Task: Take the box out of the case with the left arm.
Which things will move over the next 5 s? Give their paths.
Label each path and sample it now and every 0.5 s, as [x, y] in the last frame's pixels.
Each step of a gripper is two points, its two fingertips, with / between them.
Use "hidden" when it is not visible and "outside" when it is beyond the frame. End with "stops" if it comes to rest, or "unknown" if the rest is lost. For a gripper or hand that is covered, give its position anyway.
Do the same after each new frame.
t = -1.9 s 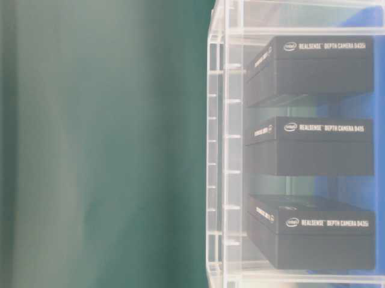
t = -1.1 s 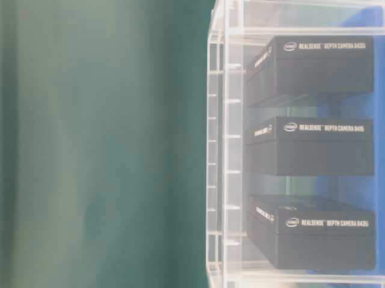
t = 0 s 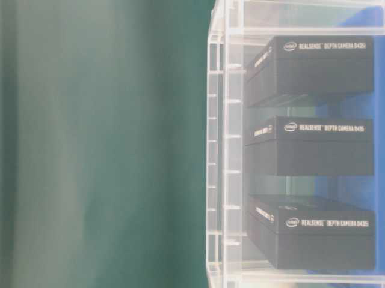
robot's left gripper: outside outside outside outside outside outside outside outside outside outside outside/[126, 266]

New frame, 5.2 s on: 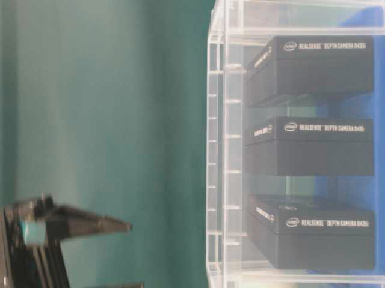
robot's left gripper: outside/[125, 228] [162, 223]/[150, 150] [184, 186]/[173, 114] [194, 181]/[184, 108] [197, 181]/[188, 109] [199, 183]/[191, 112] [213, 179]/[204, 108] [227, 185]/[221, 115] [250, 190]/[245, 121] [268, 185]/[260, 117] [290, 192]/[284, 125]

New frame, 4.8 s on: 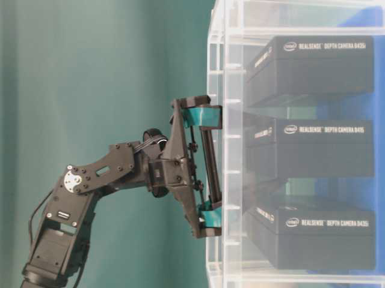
black RealSense D415 box: [310, 148] [310, 149] [309, 153] [287, 154] [234, 150] [188, 149] [170, 154] [151, 160] stops
robot's left gripper: [284, 192]/[277, 125] [295, 192]/[289, 126] [292, 178]/[288, 137] [292, 178]/[288, 137] [252, 185]/[250, 143] [166, 169]/[161, 127] [138, 176]/[133, 134] [135, 181]/[131, 138] stops

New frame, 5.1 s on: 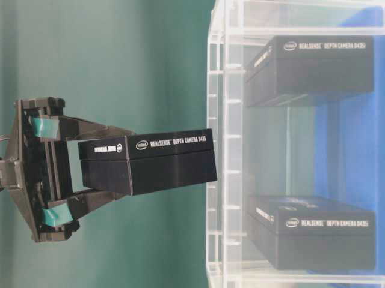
black RealSense D415 box: [149, 162] [106, 164] [85, 177] [52, 207] [172, 201] [343, 211] [373, 225] [373, 208] [372, 141] [373, 144] [373, 144]
robot's left gripper: [135, 182]/[131, 140] [93, 189]/[85, 140] [70, 207]/[60, 137] [23, 247]/[5, 147] [122, 237]/[109, 141] [336, 239]/[322, 145] outside outside outside/[382, 110] [340, 212]/[314, 81] [208, 203]/[180, 76]

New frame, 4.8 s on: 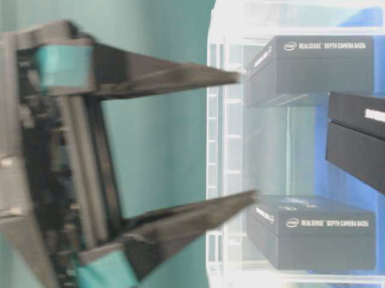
robot's left gripper: [264, 203]/[239, 72] [201, 208]/[174, 82] outside/[139, 232] outside outside outside outside outside outside [161, 274]/[153, 205] [165, 266]/[157, 197]

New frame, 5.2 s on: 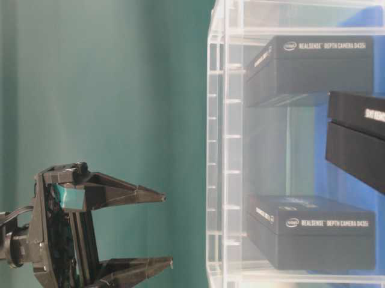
black RealSense D435i box: [310, 232] [310, 232] [310, 232] [310, 232] [310, 232] [310, 232] [310, 232] [310, 232] [309, 231] [300, 221] [218, 218]
robot's left gripper: [168, 264]/[160, 195] [169, 262]/[162, 194] [170, 261]/[162, 193] [177, 258]/[169, 191] [209, 252]/[204, 185] [251, 259]/[252, 192] [279, 258]/[277, 192] [279, 247]/[278, 198] [280, 240]/[277, 197] [271, 241]/[268, 197] [199, 232]/[195, 189]

